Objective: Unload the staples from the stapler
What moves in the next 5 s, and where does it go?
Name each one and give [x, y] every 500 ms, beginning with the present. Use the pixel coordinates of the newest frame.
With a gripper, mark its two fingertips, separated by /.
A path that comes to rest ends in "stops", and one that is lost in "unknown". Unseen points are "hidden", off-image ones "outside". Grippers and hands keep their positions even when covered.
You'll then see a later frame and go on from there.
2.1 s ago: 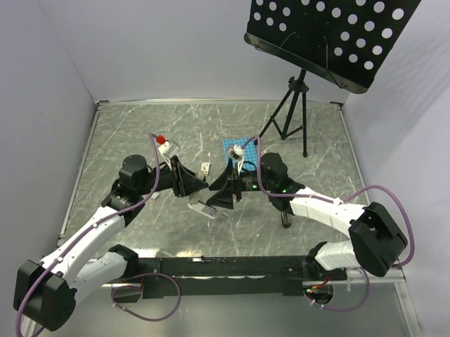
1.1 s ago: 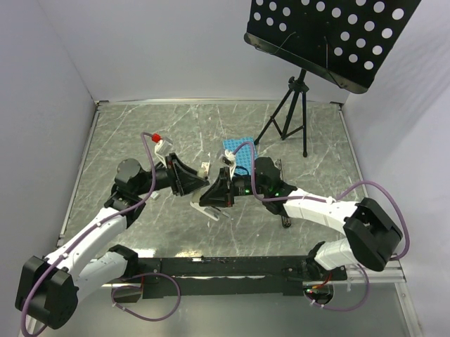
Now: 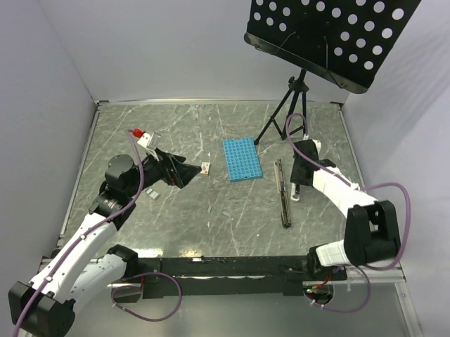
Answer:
small gray staple tray: [152, 193] [152, 193] [152, 193] [152, 193] [152, 193] [152, 193] [153, 193] [160, 196] [172, 201] [179, 199] [180, 199]
robot's left gripper: [185, 158]/[200, 167] [183, 158]/[199, 166] [182, 158]/[198, 166] [167, 158]/[187, 156] [132, 170]/[139, 163] [136, 184]/[136, 184] [142, 189]/[142, 189] [153, 193]/[153, 193] [164, 200]/[164, 200] [171, 199]/[171, 199] [158, 177]/[158, 177]
robot's right gripper: [297, 180]/[300, 181] [304, 186]/[308, 187] [299, 184]/[312, 188] [296, 171]/[318, 178] [264, 167]/[287, 167] [260, 167]/[282, 166] [260, 168]/[282, 166] [259, 171]/[281, 168] [256, 174]/[277, 171] [246, 183]/[265, 179] [225, 196]/[240, 192]

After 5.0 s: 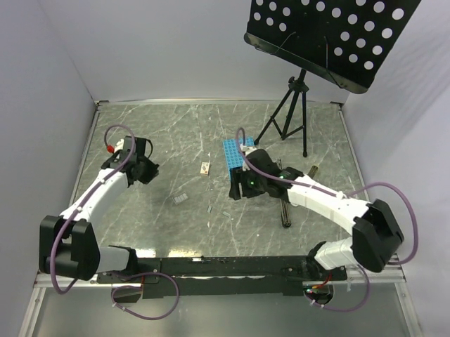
robot's left gripper: [157, 173]/[157, 173] [166, 198]/[166, 198] [170, 200]/[170, 200] [174, 200]/[174, 200] [165, 184]/[165, 184] [130, 184]/[146, 166] [125, 185]/[143, 168] stops
robot's right gripper: [229, 195]/[244, 192] [216, 198]/[230, 195] [215, 196]/[231, 193] [218, 192]/[235, 190] [217, 196]/[233, 195] [207, 205]/[219, 206] [203, 207]/[213, 208] [205, 210]/[214, 211] [206, 210]/[212, 210] stops

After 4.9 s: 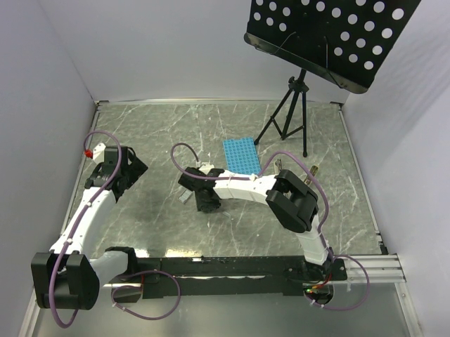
robot's left gripper: [124, 186]/[141, 168] [123, 186]/[141, 168] [122, 186]/[140, 168] [119, 185]/[137, 167] [107, 180]/[126, 162] [105, 180]/[124, 162] [104, 180]/[123, 162] [104, 180]/[123, 162] [104, 180]/[123, 162] [104, 180]/[123, 162] [118, 178]/[138, 164]
robot's right gripper: [204, 209]/[211, 208] [206, 209]/[210, 208] [207, 208]/[209, 207] [203, 203]/[206, 202] [190, 191]/[192, 190] [181, 191]/[183, 189] [182, 192]/[183, 190] [183, 194]/[184, 192] [183, 196]/[186, 193] [183, 194]/[186, 190] [217, 202]/[222, 199]

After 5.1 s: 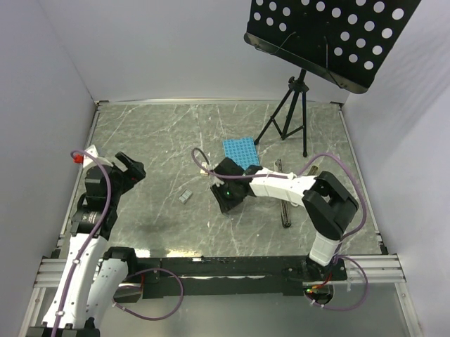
robot's right gripper: [222, 212]/[227, 208] [222, 217]/[229, 212] [221, 217]/[227, 212] [223, 216]/[227, 212] [223, 214]/[226, 212] [210, 205]/[212, 203] [192, 192]/[193, 190] [188, 192]/[189, 190] stops

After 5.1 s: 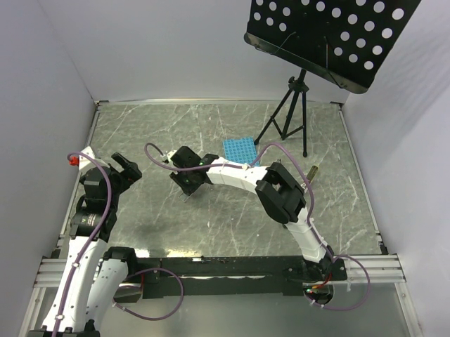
robot's left gripper: [113, 178]/[134, 164] [121, 178]/[140, 164] [156, 178]/[161, 174] [180, 191]/[180, 191] [187, 191]/[187, 191] [189, 192]/[190, 191] [153, 170]/[172, 158] [134, 177]/[156, 164] [130, 178]/[152, 165] stops
robot's right gripper: [185, 193]/[189, 189] [187, 184]/[192, 180] [213, 180]/[227, 175] [215, 179]/[235, 172] [218, 178]/[238, 171] [216, 174]/[236, 169] [207, 160]/[228, 159] [196, 165]/[216, 164] [194, 171]/[212, 168] [195, 171]/[210, 168] [189, 171]/[204, 167]

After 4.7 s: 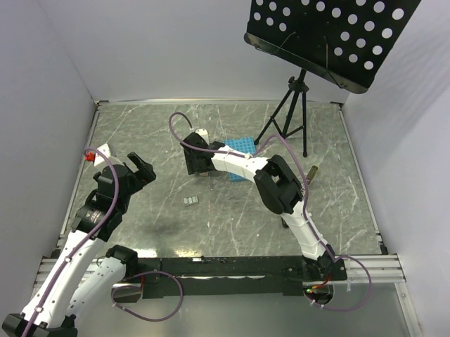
small cream staple box: [205, 168] hidden hidden hidden [166, 195] stops
robot's left gripper: [128, 178]/[150, 165] [133, 180]/[154, 167] [118, 183]/[133, 164] [125, 194]/[137, 175] [136, 195]/[145, 179] [150, 197]/[151, 195] [157, 199]/[157, 199] [163, 200]/[163, 200] [165, 200]/[165, 200] [153, 187]/[155, 184] [154, 193]/[156, 189]
robot's right gripper: [194, 171]/[209, 168] [185, 172]/[200, 168] [180, 177]/[192, 172] [162, 196]/[173, 188] [173, 203]/[183, 190] [189, 210]/[191, 195] [189, 207]/[189, 191] [189, 212]/[187, 196] [188, 205]/[188, 196] stops

